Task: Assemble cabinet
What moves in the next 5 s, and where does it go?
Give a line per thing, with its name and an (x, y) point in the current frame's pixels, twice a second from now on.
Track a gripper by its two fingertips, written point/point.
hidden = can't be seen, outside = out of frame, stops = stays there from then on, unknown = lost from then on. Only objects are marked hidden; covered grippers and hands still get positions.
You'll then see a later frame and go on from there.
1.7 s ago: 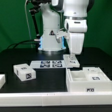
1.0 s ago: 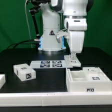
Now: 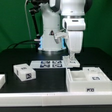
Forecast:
white cabinet door with handle: (71, 61) (72, 62) (73, 63) (73, 64) (73, 65) (73, 65) (74, 65) (73, 64) (74, 65) (73, 65) (73, 65)
gripper: (71, 59)/(71, 58) (73, 59)/(73, 59) (72, 60)/(72, 59) (73, 61)/(73, 61) (73, 62)/(73, 61) (73, 62)/(73, 61) (74, 62)/(74, 61) (73, 61)/(73, 61) (74, 62)/(74, 61) (73, 62)/(73, 62) (73, 62)/(73, 62)

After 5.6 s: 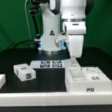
white cabinet door with handle: (73, 65) (72, 65) (73, 65) (73, 65) (72, 65) (72, 65) (73, 65) (73, 66) (74, 69) (76, 73) (77, 74)
gripper: (73, 62)/(72, 62) (72, 62)/(72, 61) (72, 62)/(72, 61) (72, 62)/(72, 61) (72, 62)/(71, 61) (72, 62)/(72, 62) (72, 62)/(72, 62) (73, 63)/(72, 63) (73, 67)/(73, 66) (76, 70)/(75, 69) (77, 73)/(76, 72)

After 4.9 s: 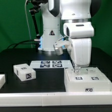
gripper: (76, 72)/(76, 72) (77, 73)/(76, 72) (78, 71)/(75, 66) (76, 59)/(73, 54) (74, 53)/(76, 49) (71, 53)/(79, 50) (68, 55)/(86, 52) (69, 54)/(89, 52) (68, 60)/(89, 58) (69, 62)/(90, 60) (69, 67)/(89, 66)

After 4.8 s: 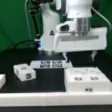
white cabinet door with handle: (77, 75) (77, 75) (77, 75) (77, 75) (77, 75) (77, 75) (77, 75) (77, 74) (78, 73) (78, 71) (78, 69)
white cabinet door with handle: (92, 74) (92, 74) (92, 74) (92, 74) (92, 74) (92, 74) (91, 74) (92, 74) (93, 73) (93, 70) (94, 69)
white cabinet body: (86, 81) (86, 81) (86, 81) (86, 81) (86, 81) (86, 81) (86, 81) (86, 81) (86, 79) (86, 77) (86, 75)
gripper: (69, 64)/(90, 62) (70, 70)/(91, 68) (71, 70)/(91, 68) (68, 75)/(88, 73) (71, 77)/(91, 75) (69, 78)/(90, 76) (74, 78)/(85, 77) (77, 78)/(82, 77) (76, 75)/(82, 75) (76, 69)/(81, 68) (77, 62)/(82, 62)

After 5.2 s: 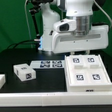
white cabinet door with handle: (78, 69) (75, 68) (74, 68) (71, 68) (66, 77) stops
white cabinet door with handle: (94, 69) (91, 68) (90, 68) (87, 68) (85, 77) stops
white cabinet body: (86, 75) (84, 72) (82, 71) (79, 70) (76, 74) stops
gripper: (77, 62)/(82, 62) (75, 57)/(80, 57) (75, 55)/(80, 55) (73, 50)/(79, 49) (74, 48)/(79, 47) (71, 48)/(81, 47) (60, 51)/(80, 48) (43, 57)/(63, 53) (41, 57)/(61, 54) (28, 61)/(46, 56) (24, 62)/(42, 58)

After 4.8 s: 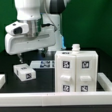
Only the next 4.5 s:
white cabinet top block: (25, 72) (25, 72) (25, 72) (25, 72) (26, 72) (26, 72) (33, 61) (46, 47) (50, 44) (54, 40)
gripper: (23, 62)/(41, 58) (22, 63)/(40, 59) (14, 68)/(32, 64) (14, 71)/(32, 66) (16, 72)/(31, 68) (17, 72)/(30, 68) (25, 61)/(37, 57) (35, 49)/(48, 46) (37, 47)/(50, 44) (45, 40)/(58, 37)

